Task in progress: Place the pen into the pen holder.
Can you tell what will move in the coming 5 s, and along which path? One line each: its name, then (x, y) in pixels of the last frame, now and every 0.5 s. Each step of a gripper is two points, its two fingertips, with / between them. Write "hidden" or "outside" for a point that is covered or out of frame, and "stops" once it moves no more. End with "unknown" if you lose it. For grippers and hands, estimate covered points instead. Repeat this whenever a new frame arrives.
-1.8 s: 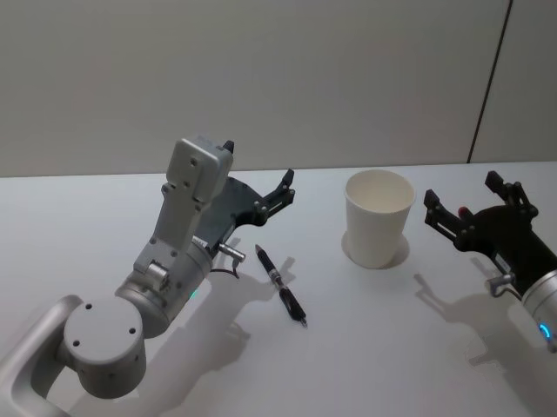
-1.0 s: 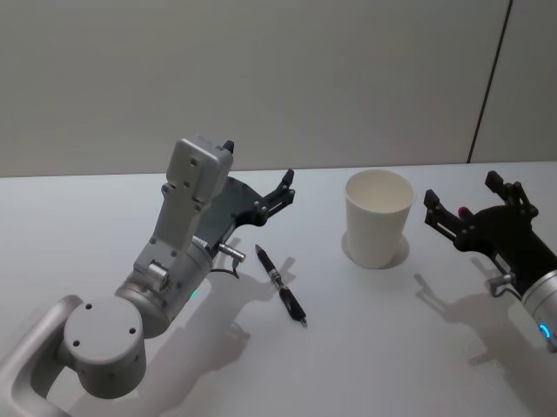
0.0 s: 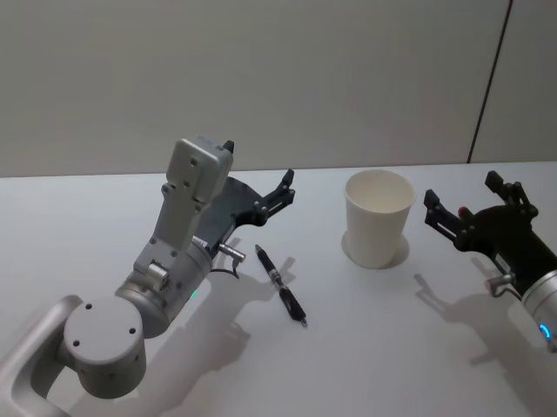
robot's right gripper: (428, 193)/(487, 174) (446, 179)/(506, 160) (482, 162)/(541, 141) (489, 170)/(542, 149) (473, 199)/(521, 181) (457, 220)/(501, 205) (446, 221)/(489, 208) (447, 220)/(486, 208) (456, 217)/(476, 211) (465, 214)/(471, 212) (468, 214)/(469, 214)

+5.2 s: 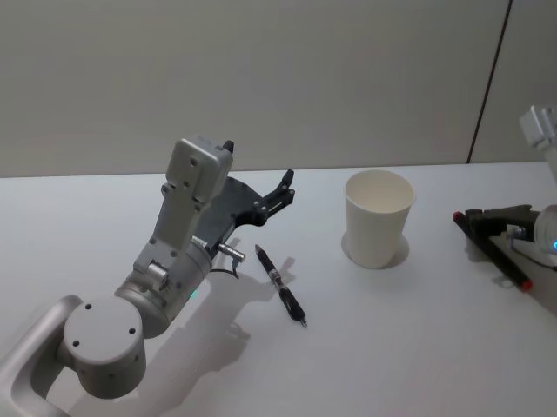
black marker with red ends: (493, 251) (491, 252) (487, 255) stops
robot's right gripper: (468, 214)/(469, 214) (463, 215)/(472, 213) (452, 218)/(480, 210) (445, 220)/(489, 208) (445, 230)/(489, 218) (450, 233)/(486, 223) (452, 235)/(484, 226) (454, 236)/(482, 228) (456, 236)/(480, 229) (458, 236)/(478, 231) (460, 236)/(476, 232)

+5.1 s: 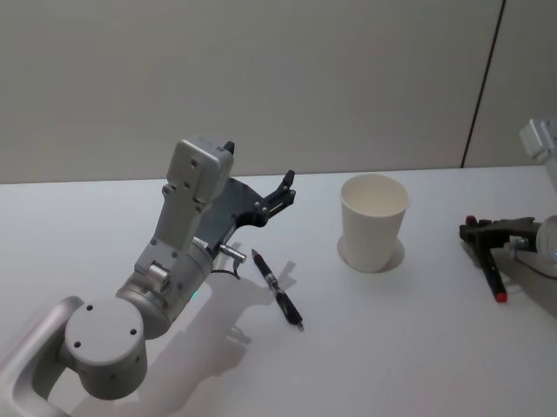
black marker with red ends: (486, 259) (495, 258) (497, 256) (493, 252) (488, 240) (477, 192) (480, 125) (464, 74) (419, 97) (395, 115) (378, 130)
robot's right gripper: (460, 236)/(476, 232) (463, 236)/(474, 233) (464, 236)/(473, 234) (464, 236)/(473, 233) (454, 217)/(462, 214) (446, 158)/(455, 154) (449, 85)/(459, 81) (435, 28)/(446, 23) (390, 54)/(401, 48) (363, 73)/(374, 66) (347, 92)/(357, 86)

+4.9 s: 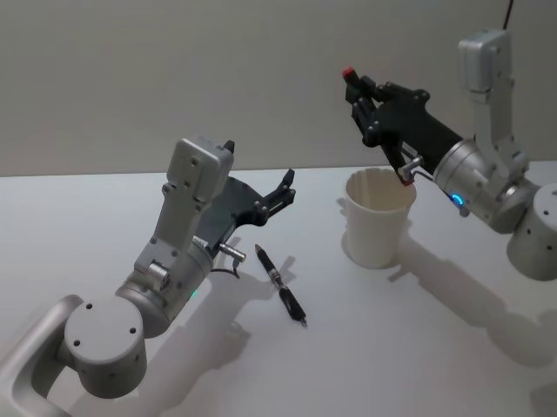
black marker with red ends: (379, 127) (373, 142) (373, 150) (371, 165) (367, 206) stops
robot's right gripper: (349, 88)/(359, 82) (344, 106)/(354, 100) (344, 113)/(353, 108) (341, 117)/(354, 108) (331, 123)/(363, 102) (326, 127)/(370, 100) (347, 123)/(392, 96) (374, 151)/(420, 124) (384, 166)/(431, 139) (389, 166)/(436, 140) (426, 124)/(478, 102)

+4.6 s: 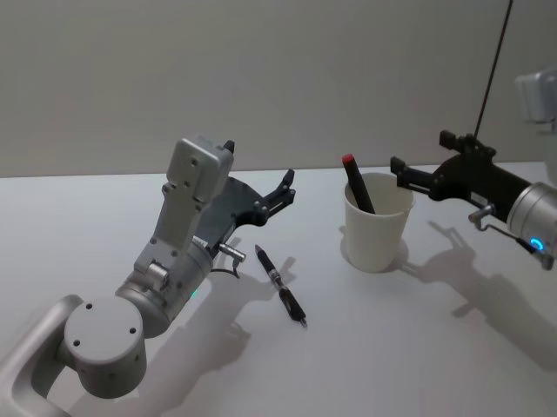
robot's left gripper: (231, 146)/(287, 175) (231, 146)/(287, 175) (231, 146)/(287, 175) (231, 147)/(287, 176) (234, 160)/(289, 190) (233, 191)/(288, 217) (225, 207)/(282, 226) (238, 222)/(293, 243) (249, 241)/(301, 265) (248, 251)/(298, 275) (249, 257)/(299, 281)
robot's right gripper: (392, 161)/(439, 134) (437, 116)/(491, 95) (499, 114)/outside (525, 125)/outside (534, 128)/outside stops

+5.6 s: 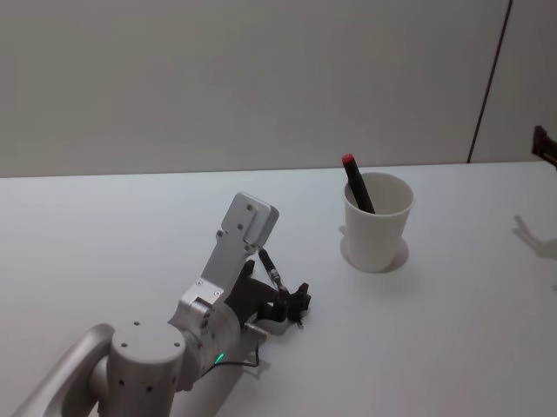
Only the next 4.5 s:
robot's left gripper: (251, 267)/(301, 291) (251, 273)/(301, 297) (260, 278)/(298, 297) (262, 280)/(295, 296) (263, 282)/(292, 295) (265, 283)/(289, 295) (267, 285)/(286, 294) (269, 286)/(283, 293) stops

